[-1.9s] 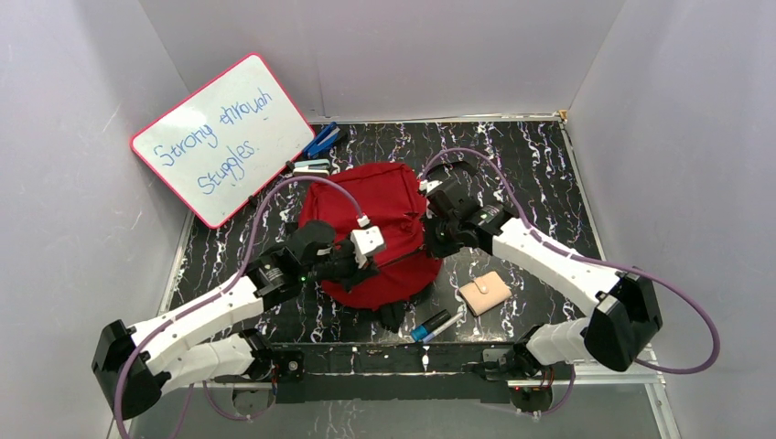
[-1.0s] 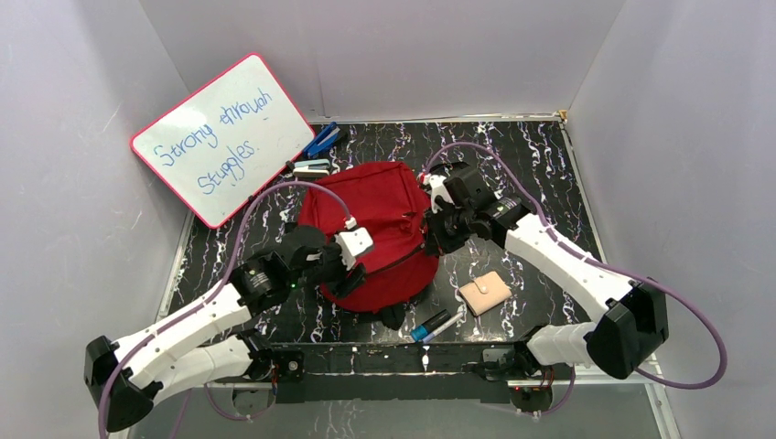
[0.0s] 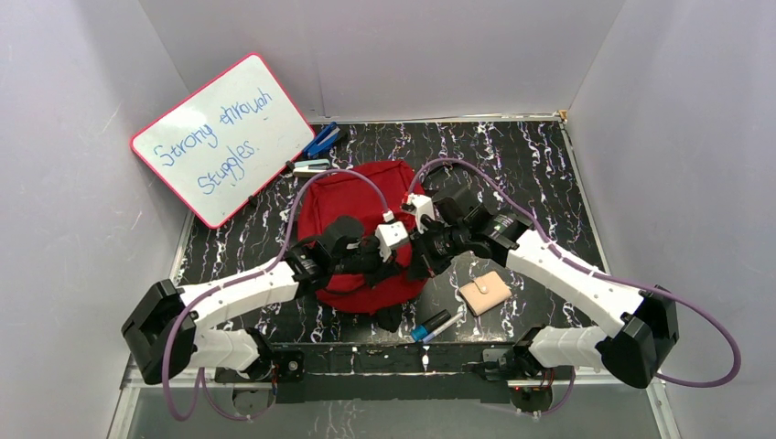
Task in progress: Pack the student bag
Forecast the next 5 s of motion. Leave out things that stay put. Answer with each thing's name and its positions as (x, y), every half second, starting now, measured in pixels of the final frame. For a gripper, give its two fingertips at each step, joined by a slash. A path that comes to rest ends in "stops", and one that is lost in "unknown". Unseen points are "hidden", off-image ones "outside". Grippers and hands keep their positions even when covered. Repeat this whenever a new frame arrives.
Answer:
red backpack: (364, 238) (358, 240) (356, 241) (354, 242) (351, 243) (344, 242) (337, 242) (347, 248) (341, 253) stops
left gripper: (372, 285)/(367, 279) (350, 286)/(345, 281) (341, 288)/(336, 283) (335, 289)/(330, 285) (326, 288)/(321, 284) (309, 286)/(305, 281) (298, 288)/(292, 282) (347, 304)/(333, 288) (369, 304)/(354, 289) (360, 317)/(349, 306) (353, 310)/(348, 305)
right gripper: (411, 270)/(417, 278) (404, 249)/(409, 257) (399, 241)/(404, 247) (402, 240)/(407, 246) (402, 239)/(407, 245) (399, 233)/(404, 239) (396, 225)/(401, 231) (405, 250)/(410, 257) (399, 272)/(405, 278) (398, 268)/(404, 274) (403, 258)/(408, 264)

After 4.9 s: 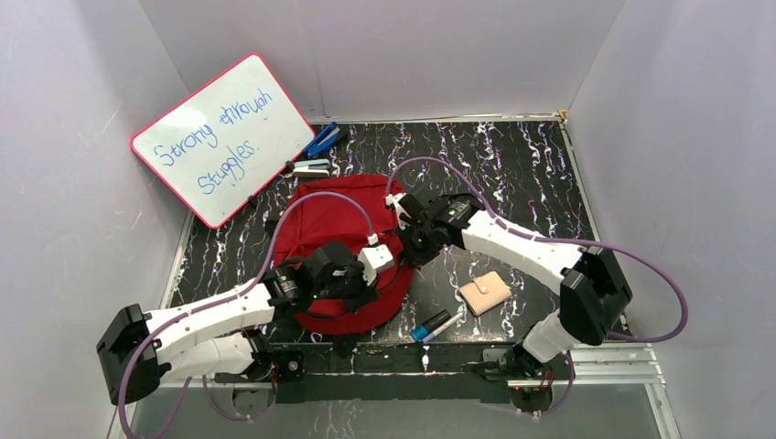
red backpack: (342, 255) (344, 255) (353, 250) (359, 247) stops
left gripper: (353, 310)/(348, 306) (353, 309)/(348, 304) (363, 298)/(348, 286) (361, 254)/(341, 250) (380, 221)/(359, 219) (395, 219)/(376, 212) (408, 221)/(397, 215) (407, 219)/(400, 215) (402, 216)/(396, 214) (380, 217)/(376, 216) (351, 228)/(346, 227)
right gripper: (403, 260)/(407, 266) (407, 246)/(412, 252) (415, 224)/(420, 230) (419, 205)/(429, 220) (420, 198)/(424, 218) (417, 200)/(418, 220) (417, 215)/(418, 222) (415, 217)/(416, 223) stops

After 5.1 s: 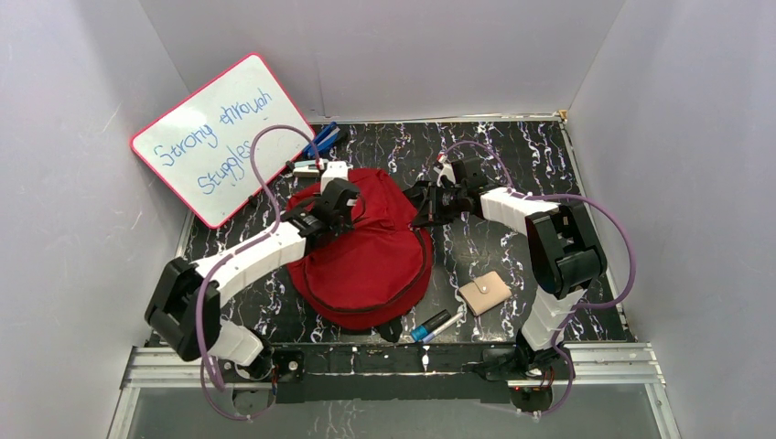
red backpack: (360, 249) (360, 249) (359, 249) (361, 241) (365, 218) stops
left gripper: (343, 233)/(338, 232) (317, 246)/(312, 246) (303, 252)/(298, 253) (318, 242)/(298, 244) (326, 232)/(304, 232) (343, 231)/(322, 229) (359, 230)/(340, 224) (378, 255)/(359, 244) (407, 321)/(393, 304) (421, 333)/(409, 318) (424, 325)/(416, 313)
right gripper: (412, 221)/(413, 227) (413, 222)/(415, 228) (415, 220)/(416, 226) (413, 200)/(415, 207) (412, 159)/(414, 167) (452, 168)/(450, 186) (456, 224)/(456, 240) (451, 267)/(468, 277) (463, 267)/(480, 277) stops

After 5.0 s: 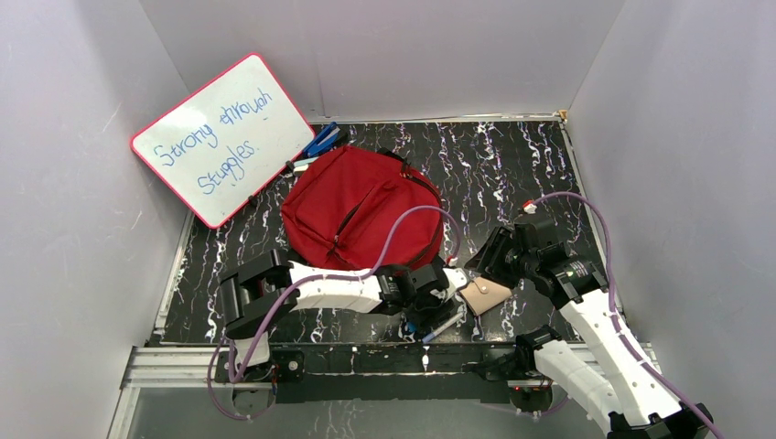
black highlighter with blue cap: (424, 318) (421, 300) (422, 265) (429, 251) (433, 256) (436, 254) (442, 256) (445, 260) (442, 264) (440, 263) (437, 259)
left gripper: (424, 325)/(416, 313) (421, 307)/(413, 297) (420, 275)/(409, 267) (420, 267)/(409, 260) (425, 265)/(413, 259) (414, 249)/(393, 244) (355, 211)/(333, 209) (328, 206)/(307, 204) (333, 212)/(312, 209) (340, 218)/(325, 214) (337, 219)/(331, 218)
right gripper: (467, 266)/(483, 275) (465, 262)/(481, 273) (456, 248)/(472, 262) (441, 234)/(454, 248) (437, 238)/(444, 247) (441, 240)/(447, 247) (447, 242)/(453, 249) (448, 246)/(456, 253) (446, 249)/(453, 256) (443, 248)/(450, 255) (442, 243)/(449, 250)

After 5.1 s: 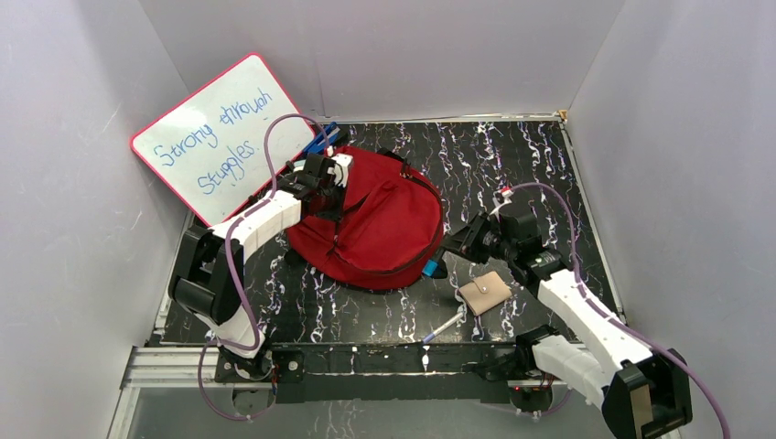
black highlighter with blue cap: (436, 258) (398, 222) (372, 206) (362, 195) (353, 210) hidden hidden hidden hidden hidden hidden
left gripper: (337, 219)/(332, 218) (336, 212)/(331, 211) (336, 210)/(331, 209) (336, 210)/(331, 209) (336, 210)/(331, 208) (338, 209)/(330, 207) (343, 209)/(326, 206) (380, 257)/(364, 249) (417, 306)/(402, 294) (436, 332)/(426, 320) (437, 328)/(431, 321)
right gripper: (441, 243)/(449, 250) (400, 205)/(408, 212) (375, 191)/(383, 198) (365, 182)/(372, 189) (353, 197)/(360, 203) (358, 192)/(367, 201) (388, 192)/(400, 205) (424, 206)/(433, 219) (459, 220)/(466, 234) (485, 230)/(491, 246) (495, 233)/(501, 250)

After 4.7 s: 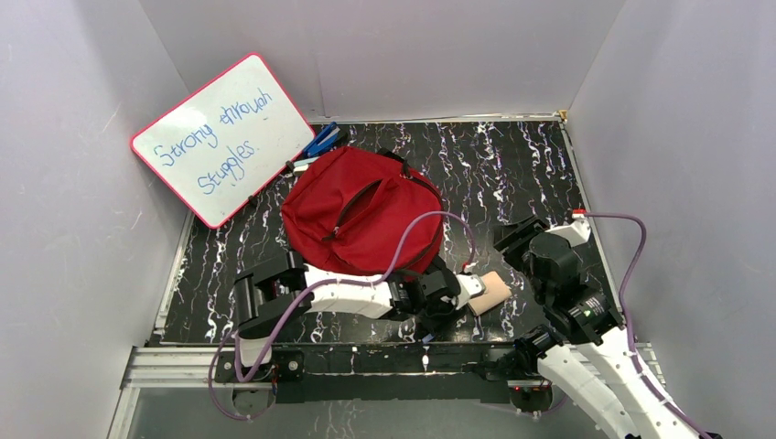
white pen with pale blue cap: (443, 327) (437, 321) (425, 276) (417, 243) (416, 240) (417, 237) (420, 238) (428, 241) (429, 244) (429, 245) (418, 238)
left gripper: (439, 331)/(433, 324) (435, 325)/(430, 319) (423, 282)/(418, 277) (415, 249)/(409, 245) (415, 245)/(409, 242) (414, 244)/(407, 240) (398, 234)/(382, 232) (357, 208)/(335, 206) (346, 209)/(326, 204) (346, 216)/(332, 210) (341, 215)/(334, 212)
right gripper: (493, 232)/(500, 249) (496, 234)/(503, 252) (484, 229)/(492, 246) (449, 218)/(461, 234) (425, 215)/(438, 229) (418, 219)/(427, 229) (424, 221)/(429, 227) (436, 223)/(441, 229) (436, 226)/(441, 232) (436, 226)/(441, 232) (423, 220)/(428, 226)

